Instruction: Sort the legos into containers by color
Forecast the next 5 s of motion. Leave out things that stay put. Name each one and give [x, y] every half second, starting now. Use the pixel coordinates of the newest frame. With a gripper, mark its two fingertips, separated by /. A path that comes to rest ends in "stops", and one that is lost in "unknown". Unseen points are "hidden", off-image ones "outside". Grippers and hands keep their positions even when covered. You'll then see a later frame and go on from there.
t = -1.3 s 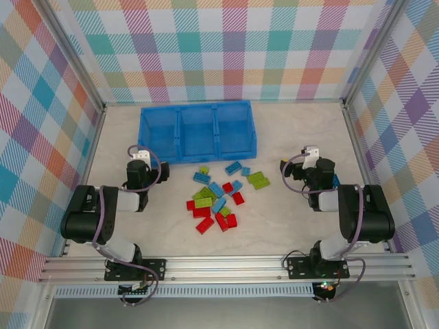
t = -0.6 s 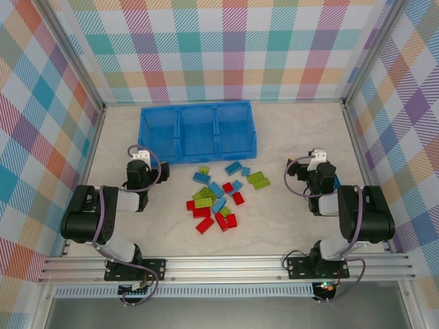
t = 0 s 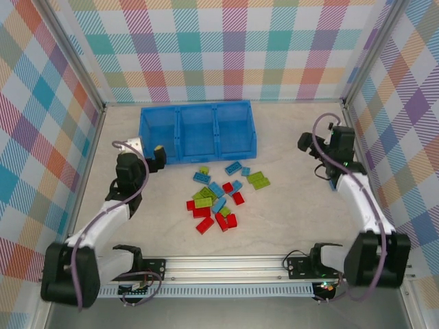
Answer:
long blue lego brick: [333, 182] [330, 179] [327, 176] [324, 173] [286, 161] [248, 149] [225, 141] stops
robot's left gripper: [134, 151]/[159, 148] [163, 157]/[186, 171] [165, 167]/[186, 182] [170, 172]/[190, 190] [180, 176]/[196, 195] [161, 171]/[185, 181] [151, 171]/[178, 175] [180, 197]/[205, 194] [189, 202]/[214, 199] [193, 201]/[211, 199] [197, 200]/[211, 198]
robot's right gripper: [305, 139]/[327, 149] [319, 171]/[340, 183] [325, 177]/[336, 183] [319, 171]/[323, 173] [240, 146]/[245, 146] [226, 135]/[236, 134] [230, 138]/[242, 137] [238, 192]/[251, 186] [237, 192]/[254, 186] [236, 190]/[254, 184] [236, 189]/[256, 183]

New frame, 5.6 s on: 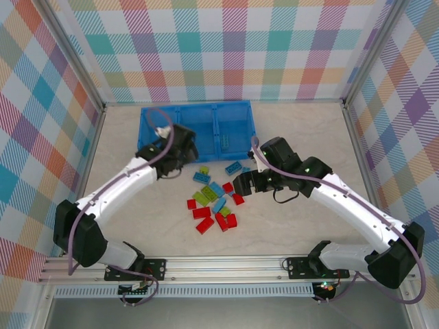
small red lego brick: [228, 187] [228, 187] [228, 187] hidden hidden hidden [196, 138] [196, 134] stops
robot's left gripper: [176, 156]/[190, 151] [151, 130]/[166, 120] [147, 122]/[167, 111] [171, 182]/[191, 198] [174, 181]/[191, 202] [158, 174]/[182, 187] [151, 173]/[177, 183] [155, 175]/[180, 185] [174, 183]/[191, 203] stops
robot's right gripper: [236, 187]/[255, 181] [240, 187]/[260, 182] [239, 187]/[260, 183] [222, 190]/[238, 184] [224, 188]/[230, 186] [194, 134]/[201, 133] [192, 132]/[202, 129] [227, 157]/[242, 151] [241, 174]/[255, 171] [240, 169]/[251, 166] [241, 173]/[249, 171]

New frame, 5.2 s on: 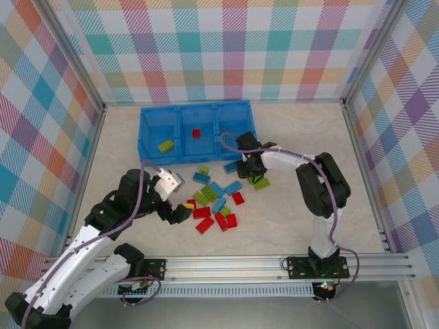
small red lego brick: [191, 204] [191, 204] [191, 204] [191, 204] [191, 204] [192, 204] hidden [198, 138] [199, 141] stops
robot's left gripper: [176, 184]/[192, 205] [175, 184]/[192, 204] [175, 183]/[191, 203] [159, 183]/[183, 181] [180, 205]/[200, 198] [187, 204]/[196, 201] [191, 186]/[197, 184] [196, 129]/[204, 126] [191, 131]/[205, 126] [181, 177]/[195, 170] [194, 198]/[206, 193]
robot's right gripper: [242, 173]/[248, 172] [230, 128]/[237, 127] [229, 131]/[240, 129] [243, 167]/[258, 163] [237, 193]/[255, 189] [237, 195]/[256, 192] [235, 192]/[254, 189] [238, 182]/[257, 179] [242, 184]/[262, 181] [239, 188]/[258, 186] [239, 189]/[259, 187]

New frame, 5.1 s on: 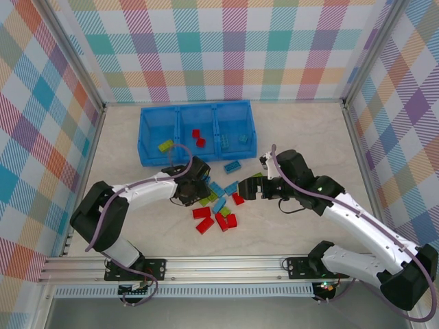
long green lego brick: [200, 198] [195, 201] [191, 204] [191, 204] [186, 196] hidden [153, 154] stops
robot's left gripper: [194, 199]/[205, 194] [192, 203]/[202, 198] [180, 203]/[193, 198] [182, 204]/[196, 201] [181, 202]/[189, 201] [162, 139]/[168, 136] [153, 136]/[166, 129] [183, 160]/[200, 175] [187, 186]/[196, 211] stops
robot's right gripper: [239, 189]/[259, 187] [239, 188]/[259, 187] [240, 189]/[260, 187] [240, 189]/[260, 188] [232, 207]/[253, 201] [233, 200]/[254, 193] [236, 197]/[258, 190] [230, 174]/[253, 177] [224, 164]/[244, 169] [230, 166]/[239, 168] [241, 165]/[247, 167]

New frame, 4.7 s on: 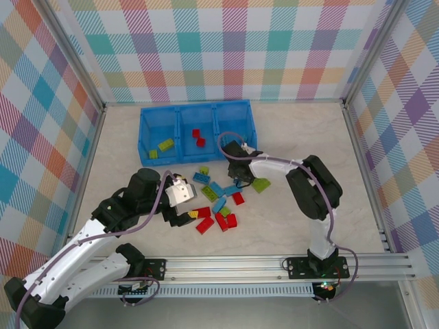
long blue lego brick: [239, 178] hidden hidden [237, 143] stops
small green lego brick: [204, 170] [204, 170] [204, 170] [204, 170] hidden hidden hidden hidden hidden [160, 151] [160, 152]
robot's left gripper: [188, 185]/[196, 211] [187, 184]/[197, 211] [185, 179]/[197, 204] [176, 160]/[200, 170] [190, 172]/[209, 173] [200, 167]/[212, 170] [204, 169]/[210, 171] [182, 131]/[189, 130] [156, 127]/[165, 124] [167, 130]/[182, 128] [187, 184]/[199, 206]
robot's right gripper: [236, 171]/[244, 173] [235, 138]/[242, 138] [230, 129]/[241, 127] [238, 140]/[256, 133] [246, 192]/[261, 185] [246, 193]/[262, 187] [246, 193]/[262, 188] [247, 190]/[264, 185] [250, 191]/[267, 187] [245, 194]/[265, 192] [232, 203]/[248, 201]

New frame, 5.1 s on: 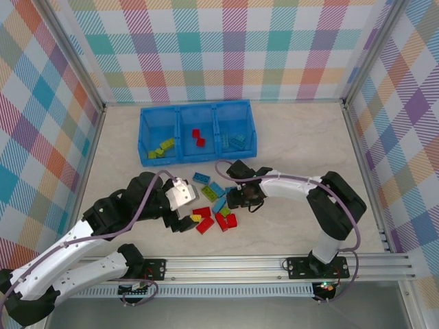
long blue lego brick: [201, 178] [201, 178] [201, 178] [201, 178] [201, 178] hidden hidden hidden hidden [230, 143] [234, 141]
robot's left gripper: [190, 190]/[200, 215] [193, 196]/[199, 226] [172, 183]/[187, 210] [174, 182]/[188, 209] [173, 182]/[188, 209] [183, 191]/[191, 219] [182, 194]/[190, 221] [183, 194]/[190, 222] [182, 190]/[191, 217] [180, 187]/[191, 214] [179, 183]/[194, 208]
robot's right gripper: [232, 204]/[246, 202] [231, 184]/[236, 183] [193, 148]/[198, 146] [189, 141]/[196, 139] [192, 141]/[206, 136] [201, 179]/[217, 166] [196, 181]/[208, 170] [199, 179]/[203, 175] [221, 138]/[227, 135] [229, 131]/[241, 129] [246, 146]/[263, 144]

